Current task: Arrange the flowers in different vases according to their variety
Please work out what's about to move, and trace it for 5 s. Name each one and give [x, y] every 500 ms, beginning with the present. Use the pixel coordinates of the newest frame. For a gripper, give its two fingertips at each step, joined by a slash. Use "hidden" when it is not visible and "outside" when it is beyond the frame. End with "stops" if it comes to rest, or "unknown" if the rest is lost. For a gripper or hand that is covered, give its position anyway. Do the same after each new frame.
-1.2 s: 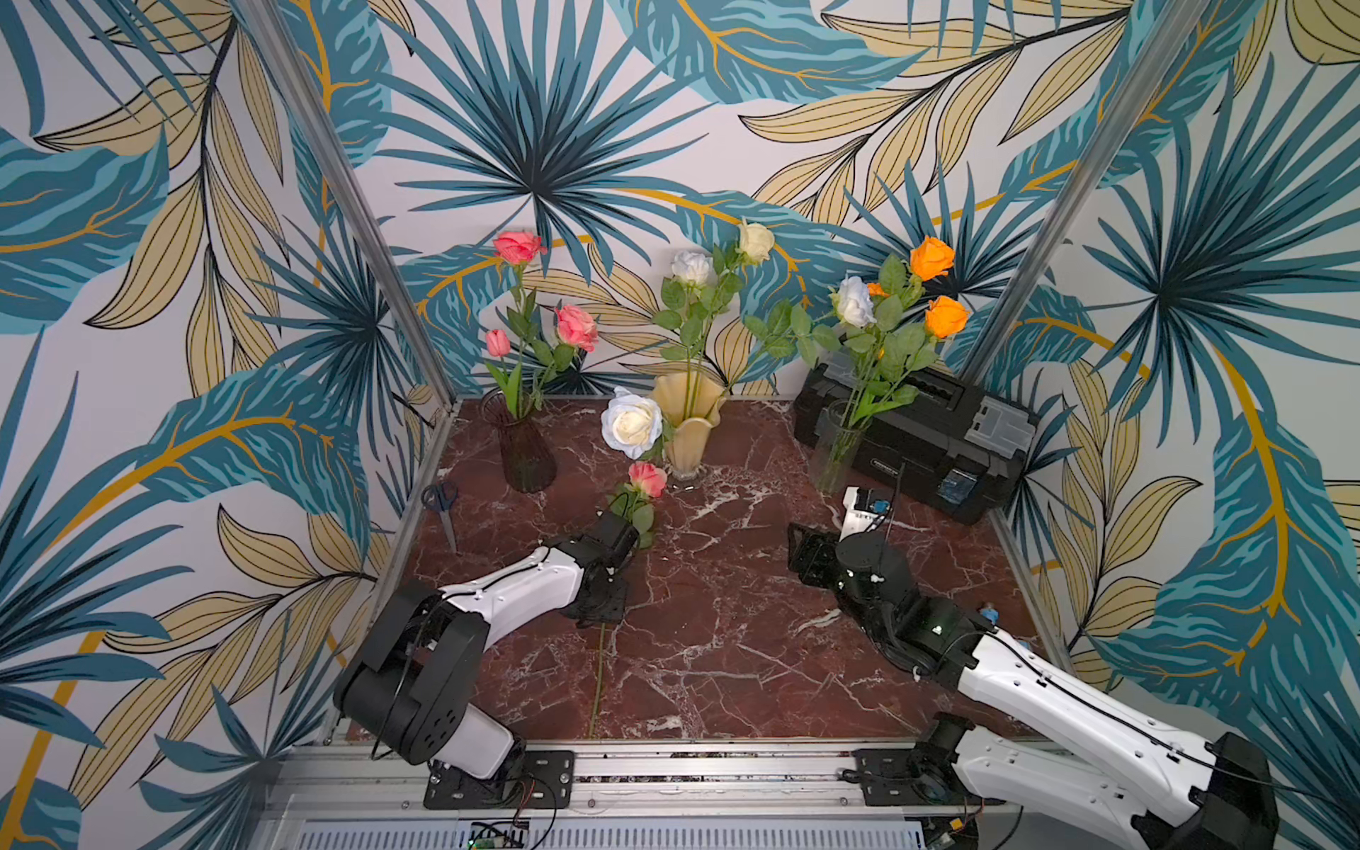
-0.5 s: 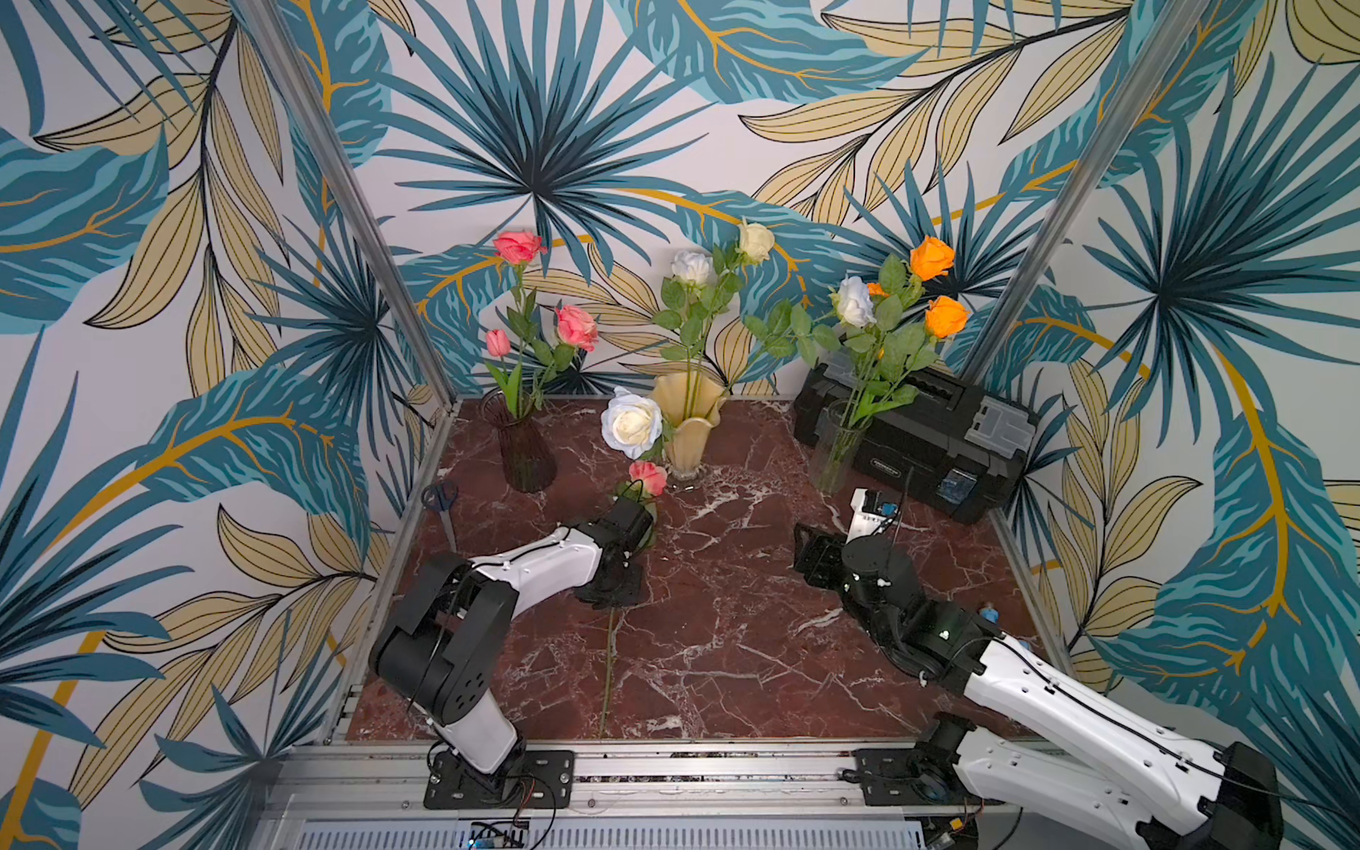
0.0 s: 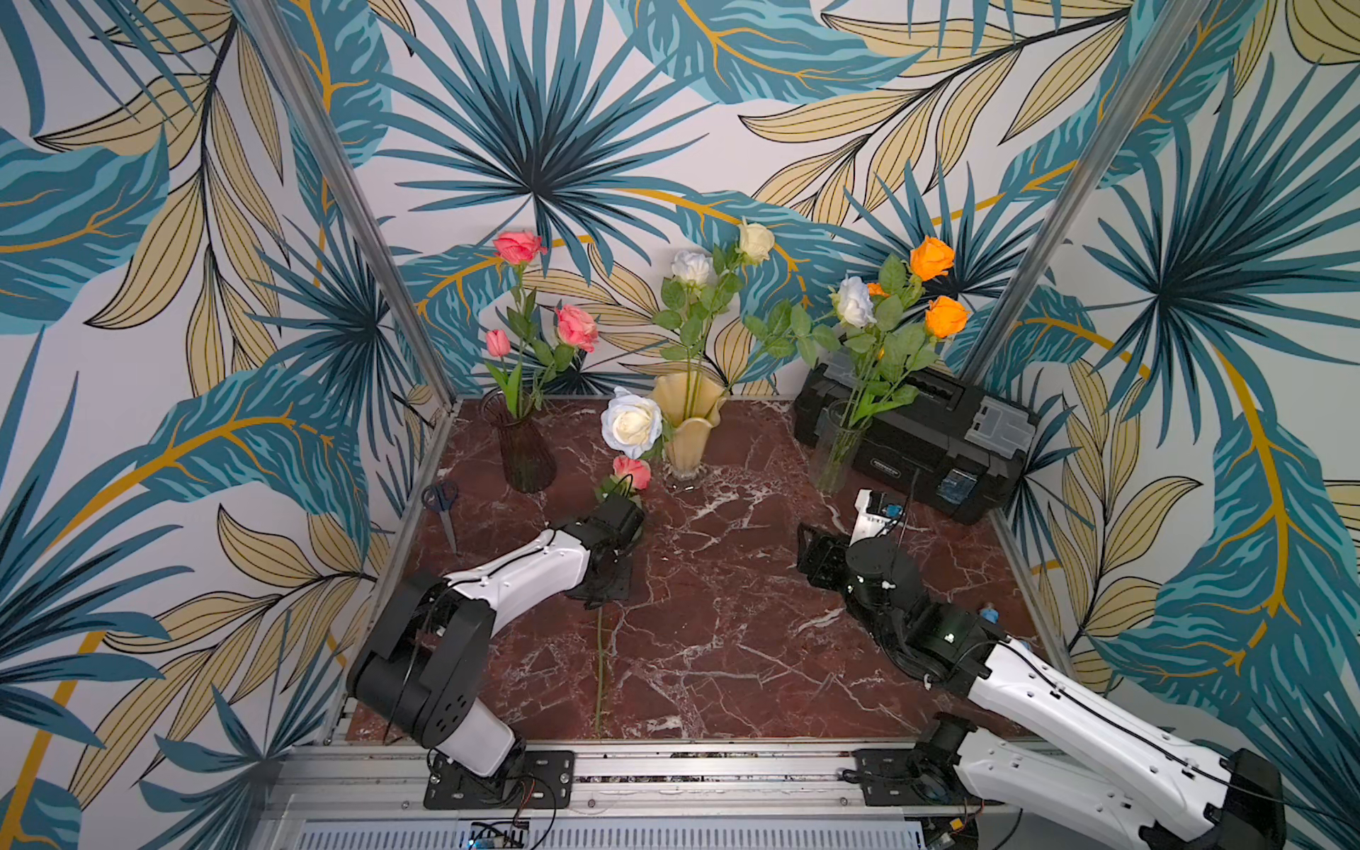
pink rose with long stem: [612, 567] [589, 512] [563, 391] [514, 257] [492, 226] [478, 221] [518, 334] [526, 335] stops
robot's left gripper: [603, 591]/[604, 591] [582, 550]/[584, 550] [553, 463]/[555, 463] [513, 338]/[515, 338] [479, 296]/[481, 296] [481, 295]/[483, 295] [449, 351]/[512, 348] [432, 373]/[506, 370] [532, 479]/[591, 490] [540, 492]/[595, 505] [528, 500]/[581, 508]
robot's right gripper: [798, 529]/[833, 536] [798, 529]/[833, 536] [797, 529]/[833, 536] [795, 531]/[831, 538] [787, 533]/[824, 539] [779, 523]/[815, 530] [778, 521]/[815, 528] [796, 497]/[838, 503] [825, 490]/[878, 493] [844, 510]/[900, 514] [867, 500]/[923, 510]

